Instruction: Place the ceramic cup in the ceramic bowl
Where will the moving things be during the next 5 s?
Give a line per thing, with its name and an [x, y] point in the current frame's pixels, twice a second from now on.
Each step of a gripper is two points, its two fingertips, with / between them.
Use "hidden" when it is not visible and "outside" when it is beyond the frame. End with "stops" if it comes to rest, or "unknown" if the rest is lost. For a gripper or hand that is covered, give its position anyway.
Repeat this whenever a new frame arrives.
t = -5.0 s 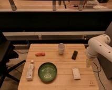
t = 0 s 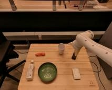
robot's right gripper: [75, 53]/[68, 43] [74, 53]/[67, 44] [73, 53]/[65, 44] [71, 53]/[63, 45] [70, 53]/[61, 46] [69, 53]/[60, 46] [68, 54]/[59, 47] [68, 54]/[60, 48] [68, 55]/[59, 48] [68, 55]/[60, 49] [69, 56]/[60, 49]

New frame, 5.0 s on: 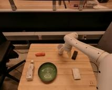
white cup: [61, 49] [60, 51] [59, 53] [58, 54] [58, 56] [57, 58] [56, 59] [55, 61] [54, 63] [53, 64] [53, 66]
green ceramic bowl: [47, 72] [47, 72] [47, 73] [46, 73] [46, 73] [46, 74] [45, 74] [45, 74] [45, 74] stops
robot's right gripper: [69, 56]/[60, 49] [67, 55]/[61, 51] [65, 54]/[63, 53] [63, 54]/[63, 54] [61, 57]/[60, 56] [59, 59]/[59, 58] [58, 61]/[57, 60] [57, 62]/[57, 61] [57, 63]/[56, 63] [57, 64]/[56, 64] [57, 65]/[56, 65]

